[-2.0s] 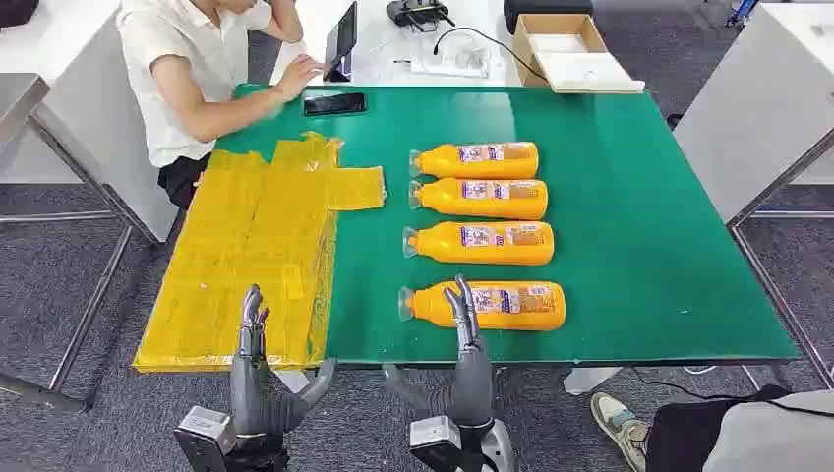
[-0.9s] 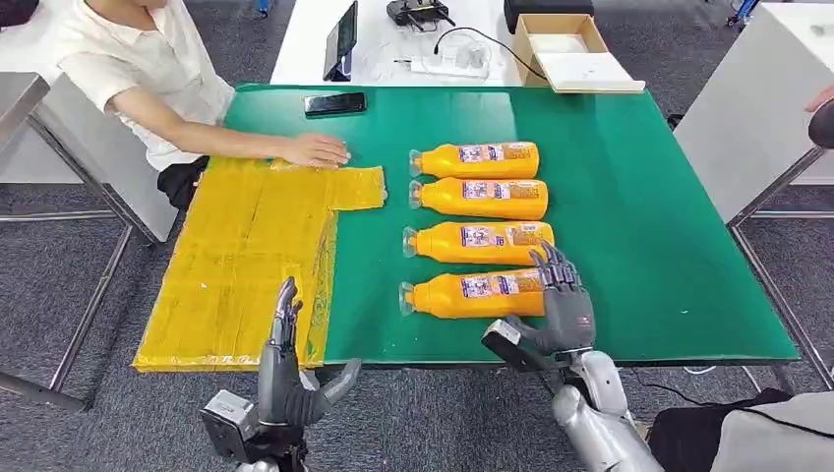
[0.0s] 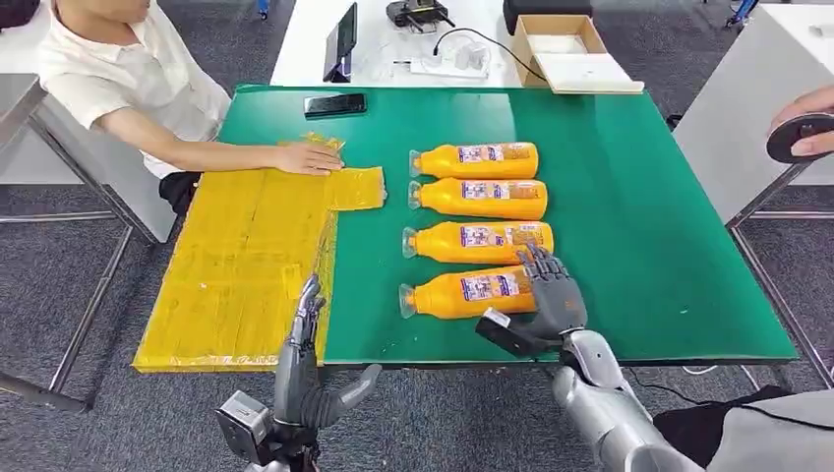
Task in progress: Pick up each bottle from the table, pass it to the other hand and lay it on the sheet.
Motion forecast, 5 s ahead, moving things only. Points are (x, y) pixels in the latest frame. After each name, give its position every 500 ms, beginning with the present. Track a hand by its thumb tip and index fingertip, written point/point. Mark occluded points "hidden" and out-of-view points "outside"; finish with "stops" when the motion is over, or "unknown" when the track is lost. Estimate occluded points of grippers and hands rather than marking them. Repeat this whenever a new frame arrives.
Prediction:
orange detergent bottle: (482, 292) (480, 287) (477, 283) (465, 282) (454, 280) (413, 287) (374, 296) (331, 322) (294, 338) (294, 335) (254, 320)
left robot hand: (378, 366)/(315, 275) (378, 367)/(318, 275) (379, 368)/(320, 274) (367, 360)/(302, 270) (353, 350)/(288, 272) (362, 362)/(309, 288) (377, 378)/(332, 300) (378, 368)/(323, 299) (343, 349)/(294, 280) (328, 341)/(282, 286) (288, 327)/(227, 294)
right robot hand: (496, 319)/(519, 252) (493, 312)/(510, 251) (493, 307)/(502, 256) (488, 311)/(495, 262) (480, 316)/(490, 263) (441, 328)/(455, 267) (407, 337)/(420, 272) (369, 363)/(375, 296) (331, 383)/(335, 314) (329, 405)/(340, 322) (399, 394)/(416, 311)
human hand (person in white shirt) on the right: outside outside outside (267, 18)/(254, 3) outside outside outside (275, 23)/(254, 4) (264, 26)/(244, 6) (260, 24)/(238, 8) (256, 21)/(234, 7)
human hand (bystander) on the right: (792, 150)/(770, 128) (780, 157)/(758, 136) (763, 155)/(738, 143) (799, 99)/(786, 70) outside outside outside outside outside outside outside

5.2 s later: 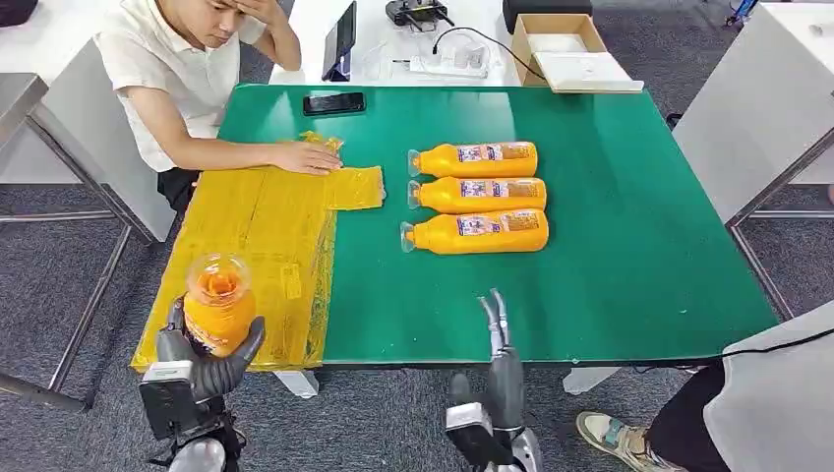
orange detergent bottle: (219, 309) (270, 279) (280, 278) (280, 274) (280, 274) (280, 274) (282, 237) (283, 200) (289, 152) stops
orange detergent bottle: (477, 232) (477, 232) (477, 232) (477, 232) (482, 237) (487, 243) (487, 263) (487, 284) (487, 291) (486, 285) (481, 280)
left robot hand: (259, 318)/(182, 299) (289, 308)/(281, 245) (302, 297)/(300, 249) (302, 295)/(297, 235) (296, 272)/(253, 204) (289, 249)/(208, 173) (279, 258)/(183, 183) (269, 268)/(157, 193) (268, 274)/(154, 198) (278, 276)/(173, 197) (292, 277)/(204, 192)
right robot hand: (459, 377)/(480, 299) (504, 360)/(534, 276) (481, 349)/(502, 267) (474, 349)/(495, 272) (476, 355)/(498, 280) (477, 361)/(500, 287) (487, 348)/(511, 274) (498, 334)/(522, 262) (503, 323)/(529, 252) (505, 314)/(528, 251) (506, 307)/(520, 257)
human hand (person in white shirt) on the left: (325, 149)/(341, 162) (326, 149)/(344, 162) (322, 149)/(340, 162) (325, 151)/(343, 164) (375, 193)/(386, 209) (425, 235)/(429, 254) (387, 214)/(381, 233) (349, 193)/(334, 211) (332, 146)/(320, 162) (319, 152)/(312, 166) (309, 187)/(301, 197)
human hand (person in white shirt) on the right: (254, 18)/(232, 5) outside outside (240, 91)/(229, 106) (246, 88)/(235, 102) (253, 85)/(241, 99) (255, 86)/(243, 101) (257, 88)/(244, 102) (259, 88)/(246, 103) (260, 89)/(247, 104) (258, 95)/(245, 109)
human hand (bystander) on the right: outside outside outside outside outside outside outside (796, 61)/(773, 47) (772, 87)/(760, 63) (752, 115)/(738, 94) (768, 93)/(744, 83)
human hand (bystander, red bracelet) on the left: outside (697, 104)/(661, 108) (665, 137)/(629, 146) (756, 104)/(717, 115) outside outside outside outside outside outside outside

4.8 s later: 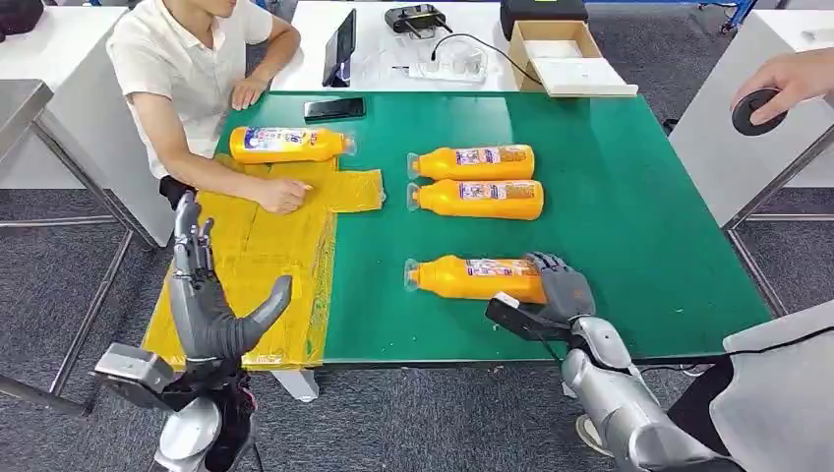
orange detergent bottle: (485, 279) (476, 280) (473, 283) (476, 256) (485, 238) (351, 311) (304, 325) (296, 320) (284, 313) (263, 310) (255, 296)
left robot hand: (287, 276)/(189, 193) (301, 279)/(225, 190) (302, 283)/(222, 194) (310, 314)/(238, 262) (362, 354)/(313, 278) (374, 353)/(329, 272) (363, 342)/(328, 274) (349, 335)/(319, 287) (301, 341)/(283, 281) (283, 339)/(265, 279) (277, 320)/(262, 267)
right robot hand: (507, 308)/(525, 256) (506, 305)/(513, 258) (504, 308)/(511, 262) (490, 305)/(519, 254) (486, 289)/(530, 240) (398, 347)/(399, 284) (359, 368)/(350, 302) (337, 389)/(347, 302) (406, 389)/(416, 305) (465, 374)/(477, 291) (478, 362)/(488, 278)
human hand (bystander) on the right: (752, 121)/(732, 104) (791, 50)/(761, 52) outside outside outside outside outside outside outside outside outside
human hand (bystander, red bracelet) on the left: outside outside outside outside outside outside outside outside (831, 215)/(820, 228) (740, 179)/(709, 193) (740, 139)/(699, 152)

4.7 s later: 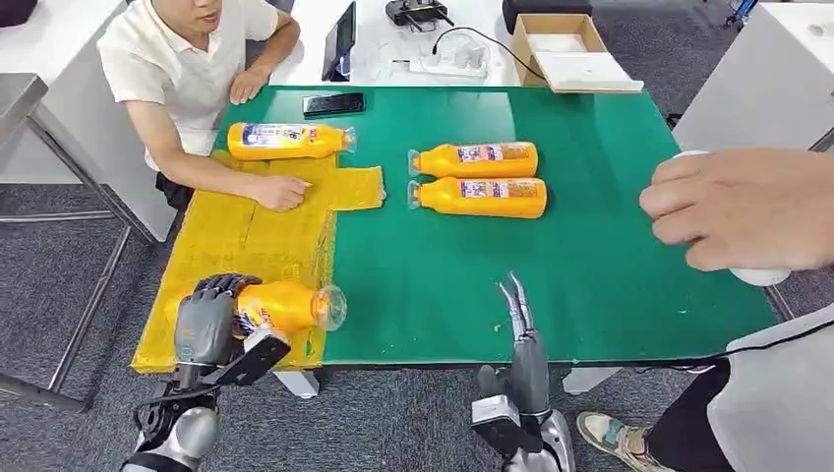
orange detergent bottle: (254, 309) (256, 288) (269, 283) (279, 285) (281, 284) (281, 284) (283, 237) (285, 189) (284, 172) stops
orange detergent bottle: (478, 198) (478, 198) (478, 198) (479, 198) (481, 198) (489, 275) (487, 280) (486, 285) (478, 280) (473, 279) (463, 275)
left robot hand: (280, 336)/(259, 279) (275, 308)/(264, 259) (292, 311)/(293, 249) (303, 305)/(296, 233) (298, 282)/(270, 208) (265, 267)/(156, 189) (274, 278)/(159, 202) (284, 289)/(161, 215) (296, 289)/(181, 212) (306, 289)/(203, 207) (313, 291)/(213, 207)
right robot hand: (485, 368)/(499, 283) (473, 358)/(481, 275) (465, 352)/(473, 276) (463, 352)/(473, 280) (465, 353)/(474, 283) (448, 359)/(481, 287) (472, 340)/(500, 269) (496, 321)/(519, 251) (488, 308)/(508, 242) (487, 303)/(502, 249) (487, 301)/(491, 256)
human hand (person in white shirt) on the left: (310, 184)/(302, 194) (311, 185)/(304, 195) (311, 185)/(305, 196) (348, 187)/(341, 199) (408, 189)/(402, 204) (424, 263)/(420, 287) (378, 224)/(370, 246) (332, 184)/(321, 205) (295, 133)/(294, 149) (268, 80)/(279, 91) (277, 88)/(289, 99)
human hand (bystander) on the right: outside outside outside outside outside outside outside (774, 123)/(753, 98) (766, 131)/(744, 110) (771, 127)/(744, 116) (781, 106)/(749, 107)
human hand (bystander, red bracelet) on the left: (695, 160)/(654, 175) (770, 125)/(730, 137) outside outside outside outside outside outside outside outside outside

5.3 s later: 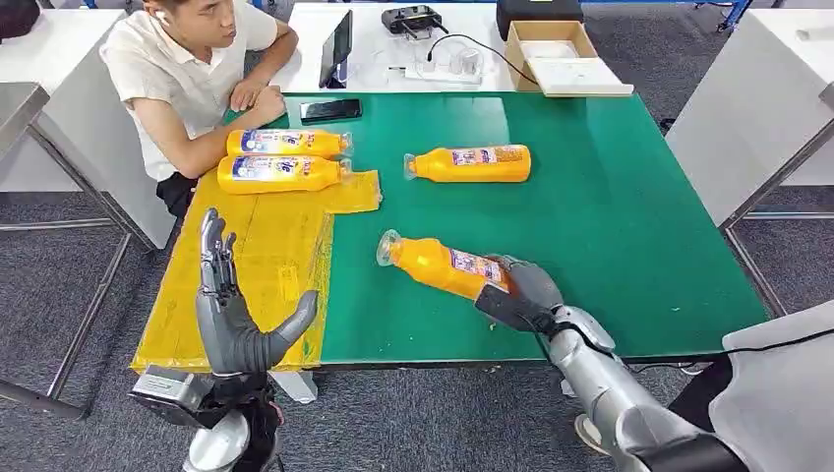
orange detergent bottle: (455, 270) (442, 274) (425, 265) (328, 332) (322, 339) (339, 342) (330, 332) (290, 305) (251, 281) (248, 268) (258, 273)
left robot hand: (313, 292)/(214, 209) (311, 299)/(216, 220) (377, 369)/(328, 279) (384, 369)/(336, 276) (361, 351)/(313, 266) (370, 359)/(341, 303) (365, 346)/(317, 296) (317, 329)/(290, 272) (276, 312)/(272, 250) (279, 293)/(279, 240) (290, 295)/(296, 239)
right robot hand: (489, 303)/(483, 257) (470, 318)/(474, 263) (433, 317)/(456, 253) (378, 376)/(358, 308) (351, 392)/(349, 321) (356, 399)/(364, 327) (357, 406)/(357, 311) (380, 398)/(369, 306) (407, 380)/(390, 298) (407, 369)/(389, 290) (398, 366)/(381, 293)
human hand (bystander, red bracelet) on the left: outside outside outside outside outside outside outside outside (765, 130)/(717, 156) (773, 130)/(725, 156) (804, 113)/(770, 132)

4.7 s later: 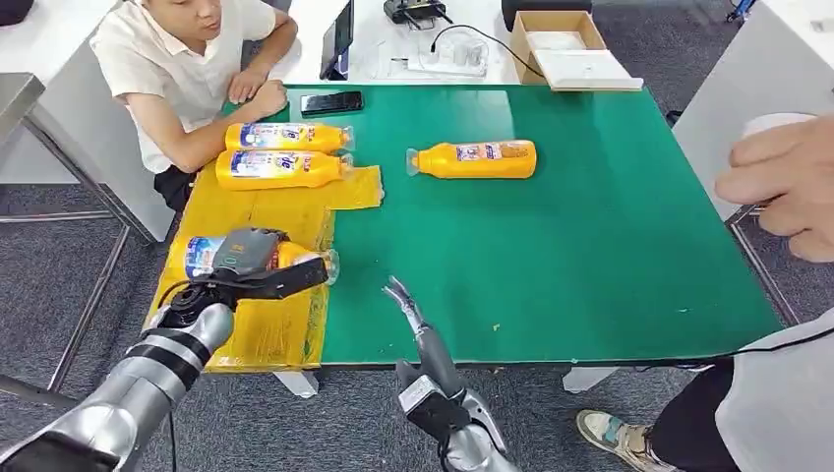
orange detergent bottle: (253, 263) (261, 279) (265, 282) (266, 283) (267, 283) (269, 283) (272, 263) (270, 214) (271, 200) stops
orange detergent bottle: (476, 160) (476, 160) (476, 160) (476, 160) (478, 199) (481, 272) (478, 293) (478, 289) (477, 283) stops
left robot hand: (285, 284)/(287, 236) (293, 303)/(303, 240) (306, 303)/(307, 231) (320, 299)/(308, 218) (313, 291)/(266, 203) (286, 297)/(197, 205) (286, 319)/(199, 225) (300, 326)/(218, 229) (310, 319)/(232, 224) (313, 318)/(238, 224) (321, 316)/(254, 222)
right robot hand: (401, 365)/(383, 288) (396, 366)/(379, 297) (396, 367)/(379, 300) (397, 368)/(380, 302) (406, 375)/(403, 302) (444, 370)/(467, 291) (490, 342)/(518, 271) (509, 321)/(529, 249) (507, 312)/(528, 240) (501, 311)/(519, 240) (472, 314)/(483, 245)
human hand (person in white shirt) on the left: (274, 83)/(285, 94) (276, 85)/(288, 95) (328, 105)/(334, 120) (393, 131)/(392, 150) (431, 190)/(424, 211) (419, 263)/(409, 287) (376, 248)/(367, 280) (311, 192)/(308, 223) (268, 52)/(283, 63) (278, 75)/(289, 86) (278, 83)/(290, 94)
human hand (bystander) on the right: outside outside outside outside outside outside outside (787, 87)/(751, 70) (775, 121)/(735, 103) (785, 130)/(740, 110) (770, 146)/(724, 129)
human hand (bystander, red bracelet) on the left: (778, 130)/(731, 155) (821, 102)/(795, 117) outside outside outside outside outside outside outside outside outside

